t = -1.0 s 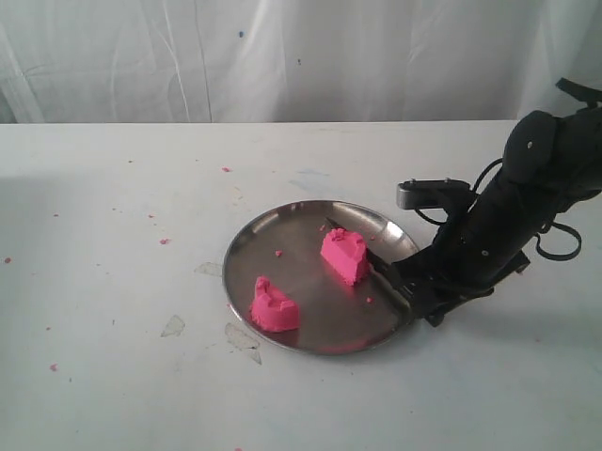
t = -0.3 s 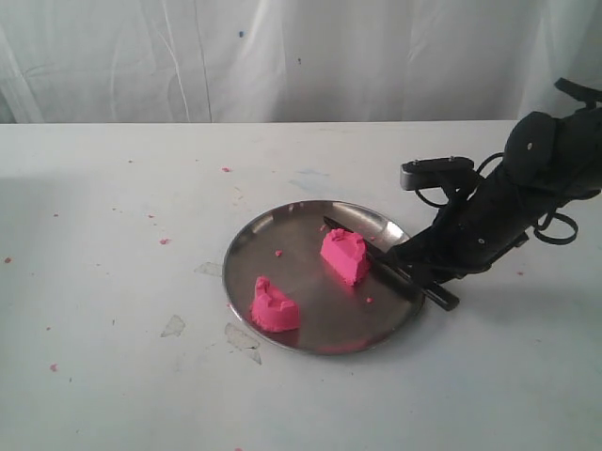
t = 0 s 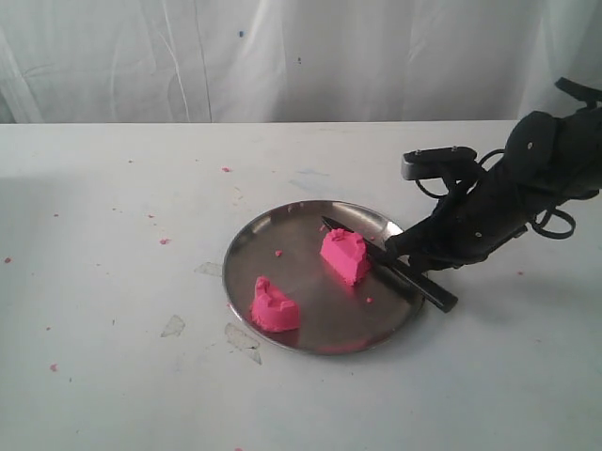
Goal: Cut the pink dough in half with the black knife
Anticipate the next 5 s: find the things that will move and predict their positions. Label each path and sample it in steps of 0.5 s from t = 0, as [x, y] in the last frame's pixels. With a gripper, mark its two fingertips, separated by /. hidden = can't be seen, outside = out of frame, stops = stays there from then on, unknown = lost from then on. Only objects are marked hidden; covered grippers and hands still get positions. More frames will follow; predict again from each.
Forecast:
robot's right gripper: [409, 268]/[429, 264] [566, 147]/[566, 147] outside outside outside outside stops

